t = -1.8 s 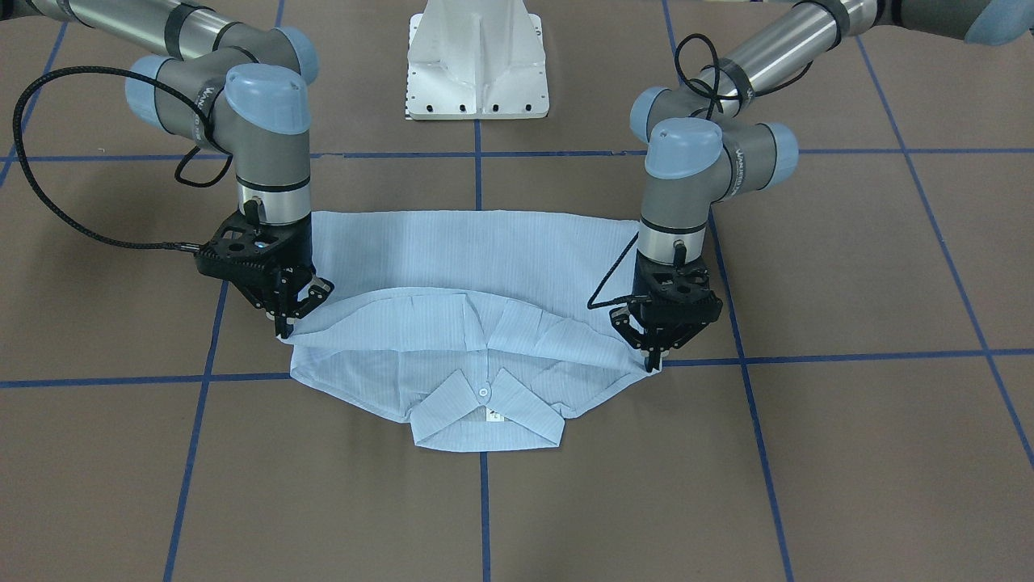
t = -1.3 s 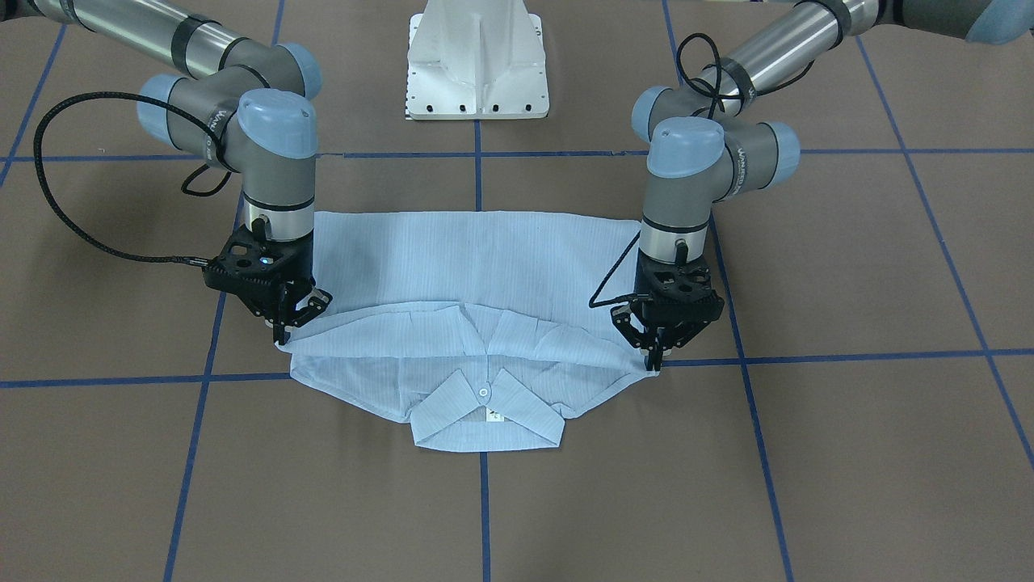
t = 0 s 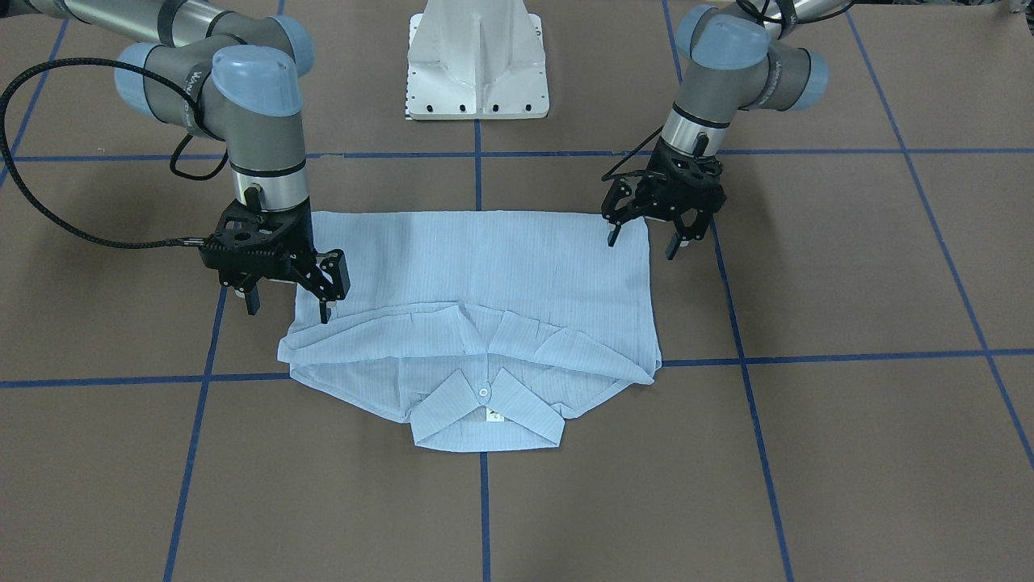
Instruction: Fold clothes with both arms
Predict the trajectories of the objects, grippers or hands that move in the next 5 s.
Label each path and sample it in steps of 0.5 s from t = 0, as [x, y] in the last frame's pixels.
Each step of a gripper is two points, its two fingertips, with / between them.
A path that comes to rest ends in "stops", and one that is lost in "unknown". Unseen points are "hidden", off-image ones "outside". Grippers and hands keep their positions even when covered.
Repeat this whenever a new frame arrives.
light blue collared shirt: [478, 314] [478, 314] [478, 314] [482, 314] [504, 316] [526, 318] [595, 364] [620, 388] stops
robot's left gripper: [667, 260]/[613, 247] [650, 241]/[599, 229] [652, 242]/[606, 232] [641, 234]/[601, 224] [624, 227]/[624, 227] [704, 269]/[704, 269] [792, 420]/[792, 420] [786, 512]/[783, 511] [806, 482]/[757, 466] [819, 467]/[752, 445] [818, 464]/[751, 443]
robot's right gripper: [324, 320]/[258, 313] [326, 319]/[260, 312] [326, 319]/[261, 312] [326, 320]/[261, 312] [327, 320]/[262, 312] [333, 316]/[268, 310] [351, 308]/[286, 304] [375, 300]/[311, 300] [442, 334]/[383, 326] [503, 359]/[453, 342] [506, 373]/[469, 360]

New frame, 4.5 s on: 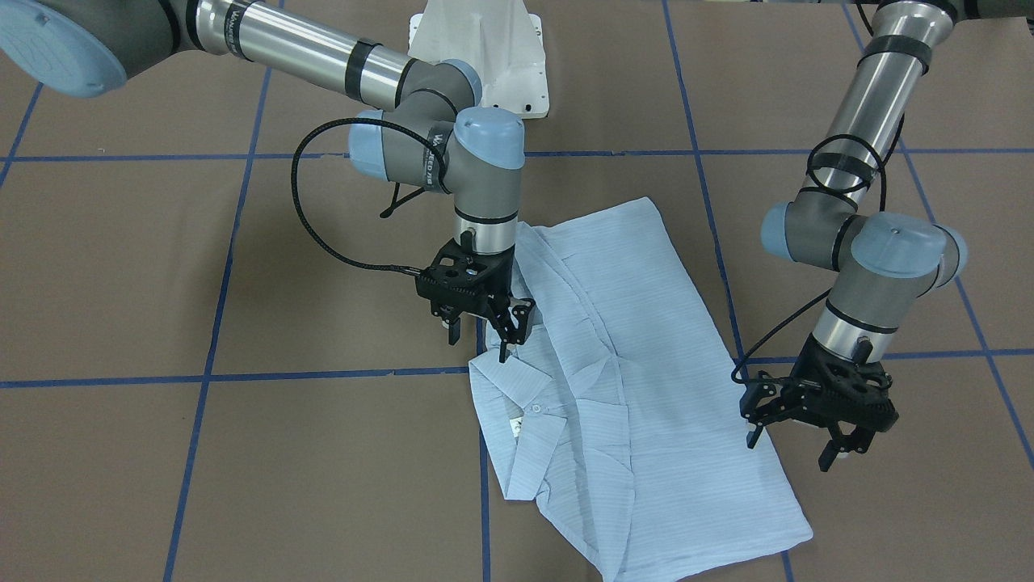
light blue collared shirt: [624, 394] [624, 394] [610, 392] [594, 390] [577, 388] [540, 379] [503, 370] [494, 369] stops
robot's right gripper: [503, 360]/[454, 343] [506, 373]/[469, 360] [504, 372]/[472, 361] [496, 362]/[493, 361] [435, 328]/[433, 327] [371, 305]/[369, 304] [379, 299]/[340, 293] [425, 288]/[363, 281] [501, 308]/[442, 300] [515, 311]/[461, 303] [502, 310]/[449, 302]

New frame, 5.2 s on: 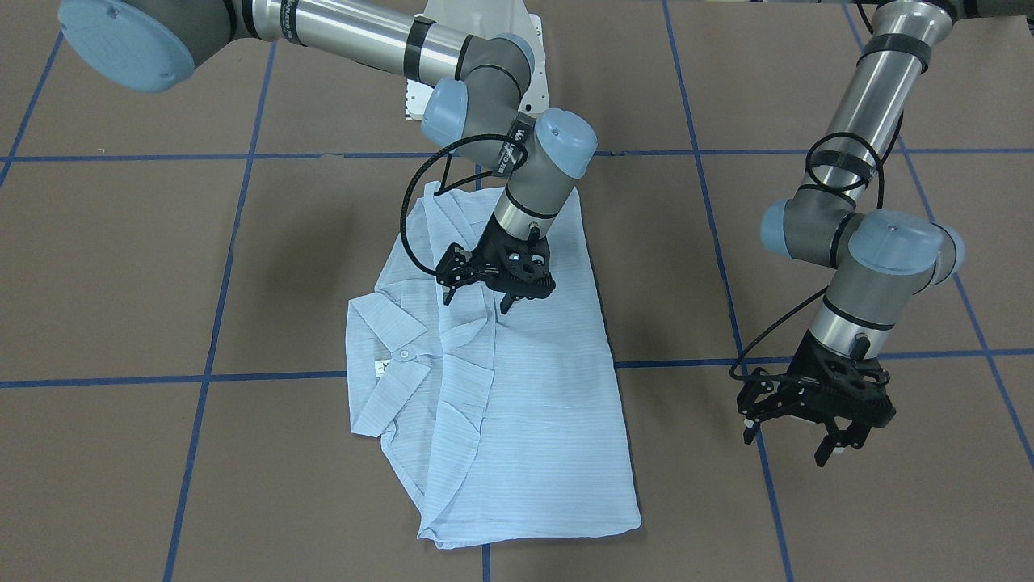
robot's left gripper: [815, 462]/[749, 441] [814, 462]/[748, 441] [813, 461]/[747, 440] [814, 456]/[749, 435] [814, 454]/[749, 433] [809, 450]/[743, 429] [755, 375]/[696, 352] [663, 231]/[606, 213] [608, 194]/[557, 185] [590, 193]/[552, 189] [584, 194]/[553, 191]
robot's right gripper: [500, 310]/[447, 302] [492, 313]/[440, 304] [473, 309]/[422, 299] [374, 314]/[320, 306] [269, 318]/[204, 314] [302, 297]/[232, 297] [306, 279]/[243, 287] [308, 261]/[251, 272] stops

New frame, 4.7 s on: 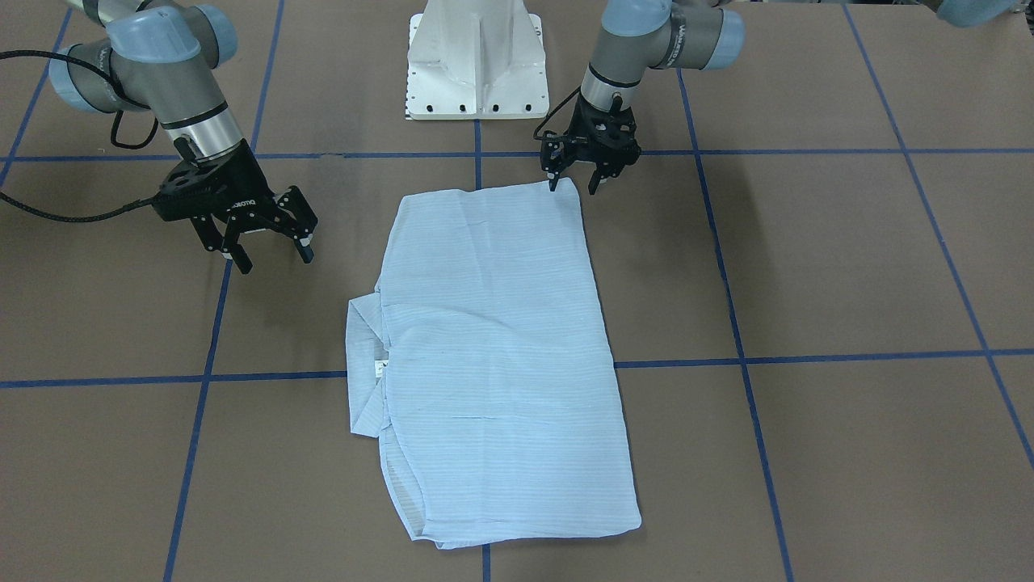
robot's left gripper: [588, 193]/[552, 189] [583, 194]/[554, 191] [569, 194]/[560, 193] [565, 194]/[564, 194] stops
robot's right gripper: [309, 262]/[252, 272] [309, 262]/[253, 272] [310, 262]/[254, 271] [330, 254]/[275, 258] [411, 219]/[365, 206] [453, 192]/[417, 178] [457, 201]/[426, 187] [453, 207]/[424, 192] [457, 212]/[429, 196] [462, 214]/[434, 198] [464, 215]/[440, 200]

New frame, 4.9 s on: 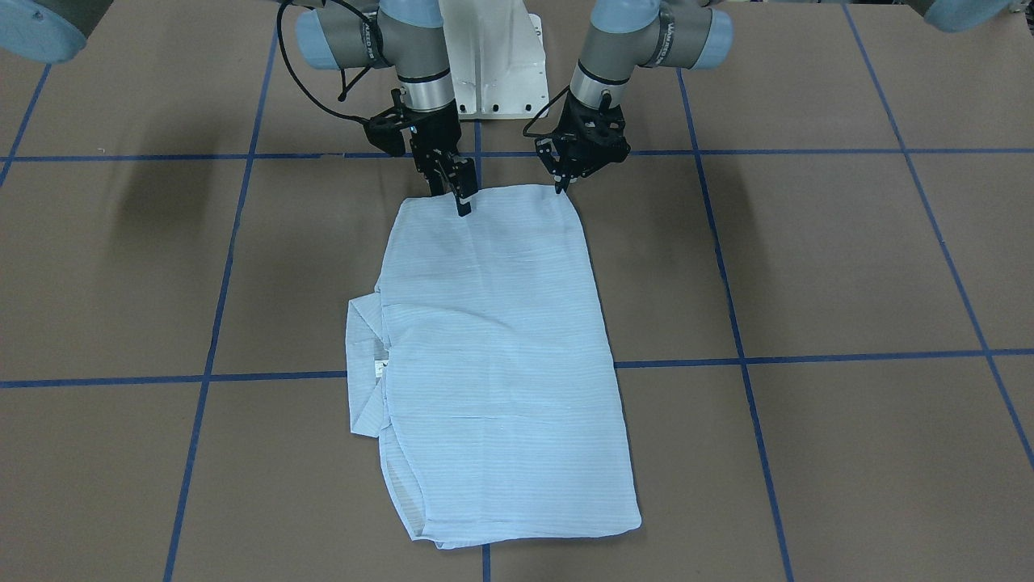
light blue collared shirt: [494, 369] [494, 369] [494, 369] [493, 364] [487, 336] [483, 288] [484, 257] [486, 298] [487, 314] stops
robot's left gripper: [559, 193]/[558, 193] [559, 193]/[558, 192] [557, 192]/[557, 192] [555, 190]/[555, 190] [548, 164]/[548, 163] [554, 72]/[554, 72] [566, 108]/[566, 108] [581, 228]/[581, 228] [577, 342]/[576, 342] [590, 388]/[590, 388] [591, 393]/[591, 393]
robot's right gripper: [465, 215]/[439, 199] [459, 216]/[447, 207] [454, 213]/[454, 212] [455, 211]/[454, 211] [450, 170]/[449, 170] [437, 102]/[437, 102] [448, 109]/[447, 109] [455, 215]/[454, 215] [480, 343]/[479, 343] [472, 380]/[471, 380] [472, 381]/[472, 381]

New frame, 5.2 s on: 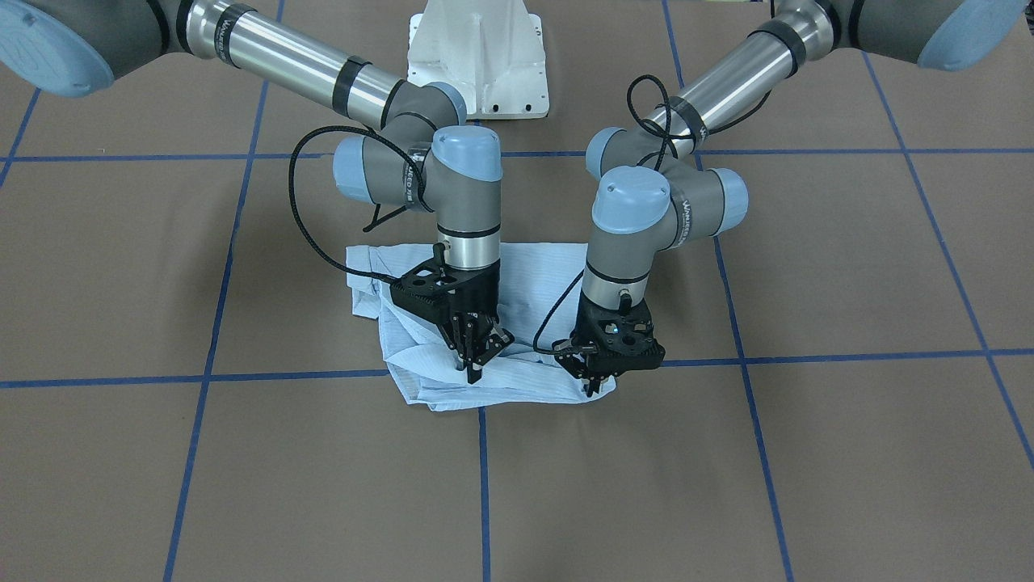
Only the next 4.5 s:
robot's left gripper: [590, 393]/[589, 393] [603, 392]/[568, 390] [615, 384]/[554, 377] [603, 372]/[545, 364] [605, 383]/[547, 375] [615, 404]/[556, 404] [622, 411]/[562, 414] [639, 374]/[575, 370] [790, 292]/[717, 275] outside/[961, 247]
robot's right gripper: [474, 381]/[473, 381] [496, 386]/[458, 372] [485, 384]/[426, 371] [443, 374]/[381, 368] [439, 374]/[377, 368] [436, 375]/[374, 370] [434, 375]/[374, 369] [390, 380]/[327, 374] [216, 344]/[144, 350] outside

